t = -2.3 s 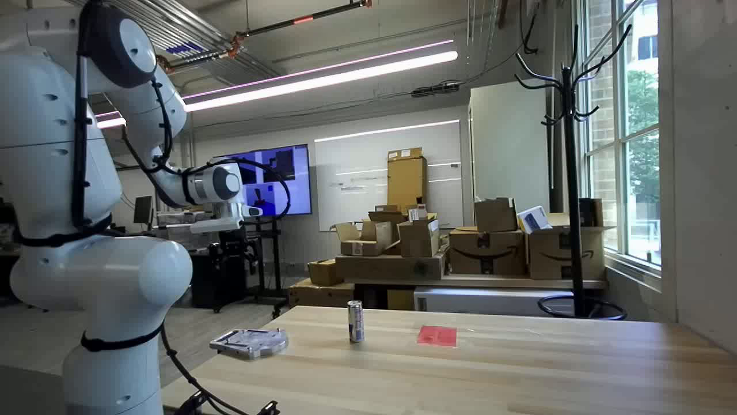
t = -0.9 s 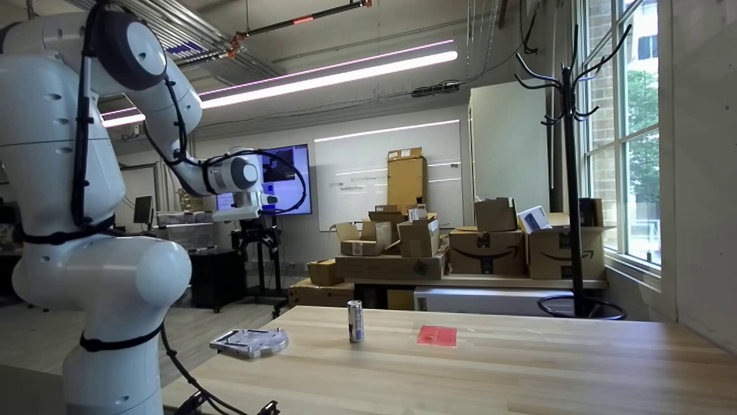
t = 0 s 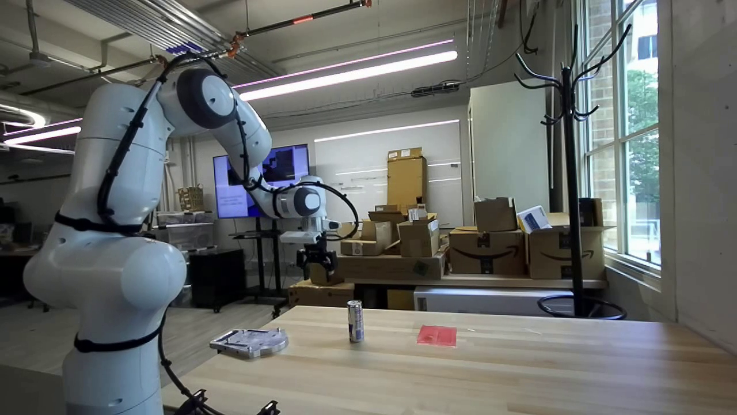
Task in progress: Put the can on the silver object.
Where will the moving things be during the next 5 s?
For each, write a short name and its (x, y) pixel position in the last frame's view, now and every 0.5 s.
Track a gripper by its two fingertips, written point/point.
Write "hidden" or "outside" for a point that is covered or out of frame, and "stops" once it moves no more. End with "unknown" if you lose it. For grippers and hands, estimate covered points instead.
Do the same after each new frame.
silver can: (356, 322) (356, 322) (356, 322) (356, 322) (356, 322) (356, 322) (355, 322) (354, 322) (344, 310) (316, 297) (285, 290)
gripper: (329, 282)/(308, 281) (342, 287)/(321, 286) (350, 292)/(330, 290) (359, 303)/(339, 301) (361, 304)/(340, 302) (362, 309)/(342, 307) (363, 310)/(346, 308) (362, 312)/(350, 310) (353, 303)/(341, 302) (329, 281)/(316, 280) (294, 280)/(280, 279)

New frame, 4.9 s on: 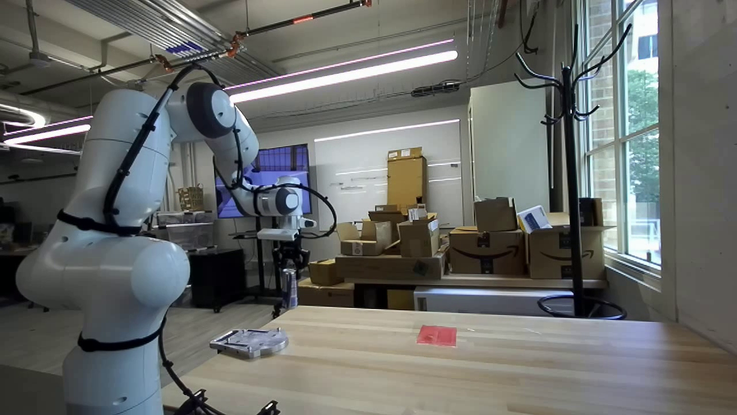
silver can: (289, 289) (259, 296) (245, 303) (247, 315) (251, 318) (255, 319) stops
gripper: (299, 279)/(286, 278) (268, 284)/(253, 285) (255, 291)/(240, 292) (255, 305)/(240, 306) (259, 305)/(244, 306) (264, 307)/(250, 309) (265, 309)/(250, 310) (269, 305)/(246, 308) (272, 292)/(248, 295) (289, 272)/(267, 274) (312, 280)/(290, 279)

